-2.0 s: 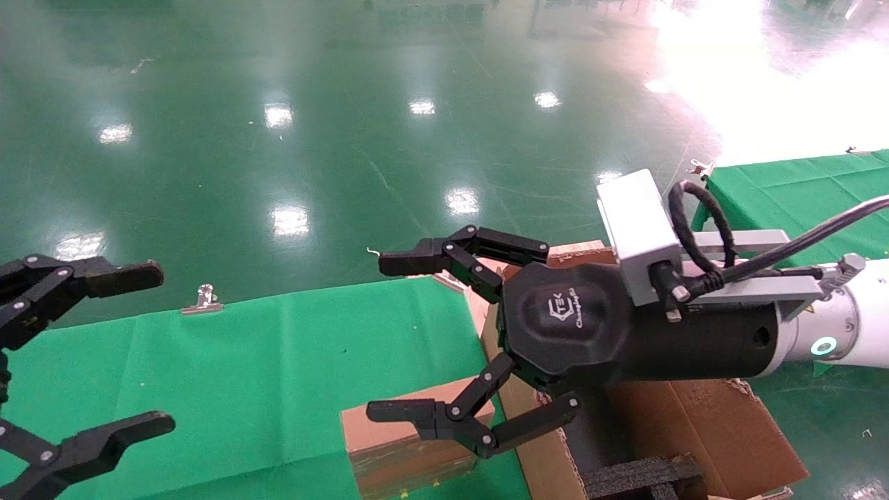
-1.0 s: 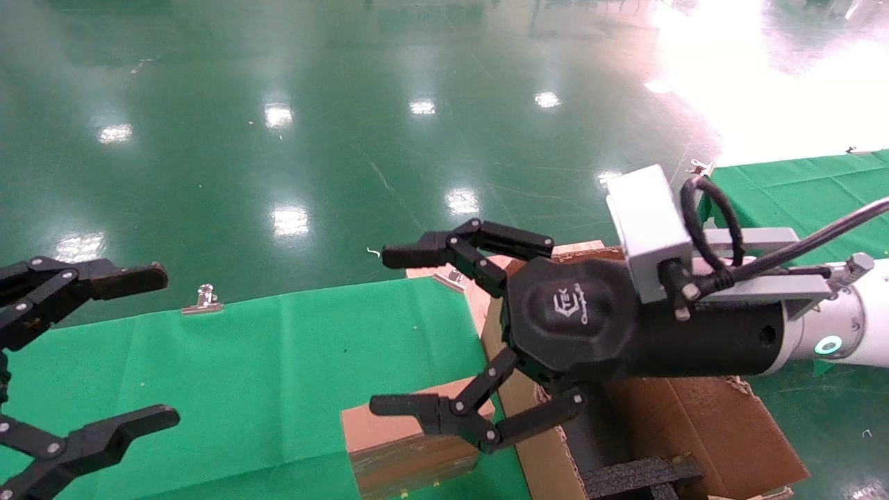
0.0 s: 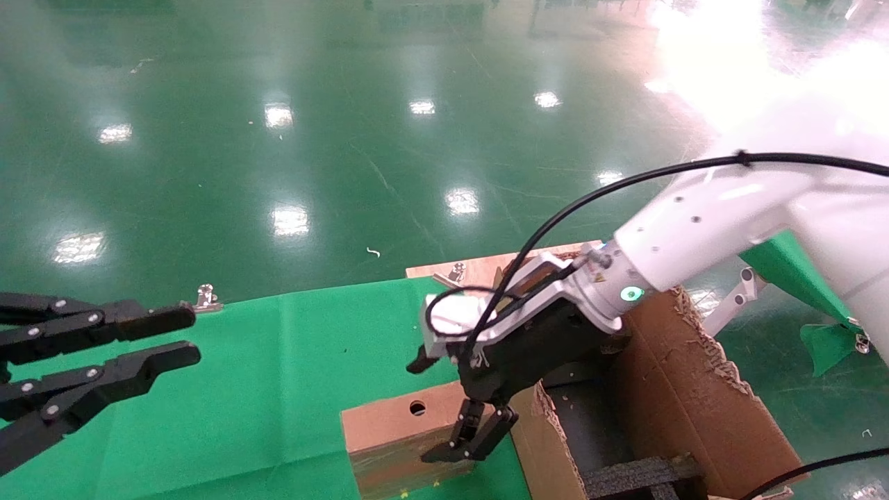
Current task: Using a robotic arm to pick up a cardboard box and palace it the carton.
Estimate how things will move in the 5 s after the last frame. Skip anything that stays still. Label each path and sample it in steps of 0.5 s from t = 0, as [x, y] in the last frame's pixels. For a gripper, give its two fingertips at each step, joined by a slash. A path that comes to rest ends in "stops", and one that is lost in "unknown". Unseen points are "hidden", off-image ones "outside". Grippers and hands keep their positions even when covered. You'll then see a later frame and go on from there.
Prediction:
small cardboard box with hole: [415, 439] [415, 439] [415, 439] [417, 444] [426, 458] [418, 342] [488, 228] [647, 271] [693, 318] [687, 302] [686, 342]
robot's left gripper: [59, 423]/[54, 370] [62, 400]/[61, 388] [62, 399]/[61, 389] [60, 419]/[55, 372] [45, 457]/[36, 349] [27, 483]/[17, 338] stops
robot's right gripper: [406, 459]/[395, 388] [441, 465]/[416, 403] [449, 460]/[421, 401] [444, 459]/[420, 407] [435, 450]/[421, 418] [428, 341]/[422, 320] [494, 225]/[490, 204] [648, 257]/[648, 237] [692, 306]/[693, 286] [685, 294]/[691, 278] [681, 310]/[693, 303]

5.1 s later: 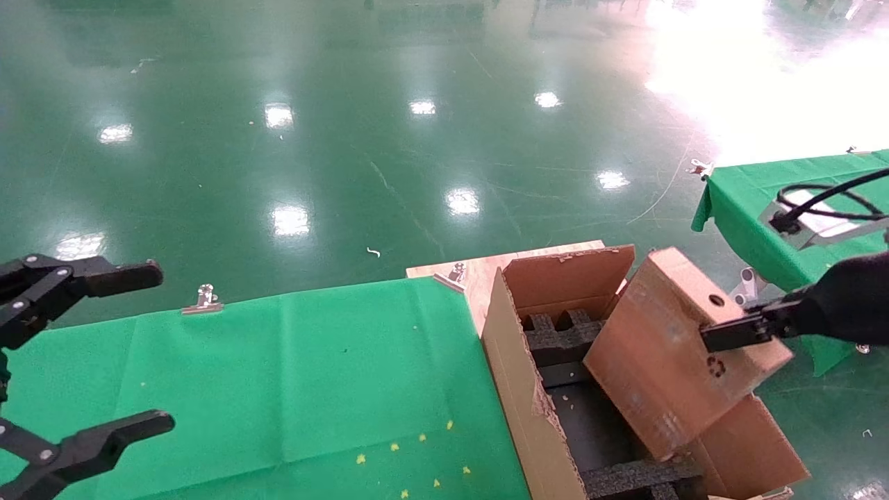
small cardboard box with hole: [686, 353] [689, 358] [698, 357] [696, 362] [695, 361] [697, 356] [685, 362] [671, 373] [665, 388] [660, 397] [658, 401]
robot's right gripper: [679, 319]/[692, 313] [678, 332]/[691, 327] [690, 321]/[705, 318] [681, 339]/[696, 336] [688, 333]/[703, 330] [689, 333]/[704, 330] [673, 341]/[688, 338] [657, 358]/[671, 355] [646, 381]/[659, 379] [643, 399]/[656, 397] [638, 402]/[650, 400]

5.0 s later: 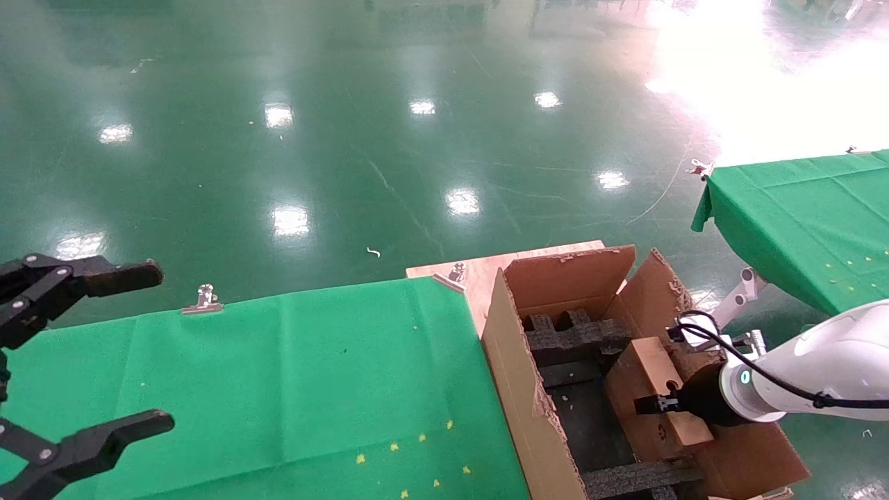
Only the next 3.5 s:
small cardboard box with hole: [658, 401] [653, 397] [629, 415] stops
robot's right gripper: [638, 402]/[650, 400] [637, 384]/[657, 382] [608, 321]/[644, 317] [516, 233]/[560, 235] [473, 231]/[518, 233] [413, 280]/[455, 264] [363, 328]/[398, 288] [344, 372]/[364, 296]

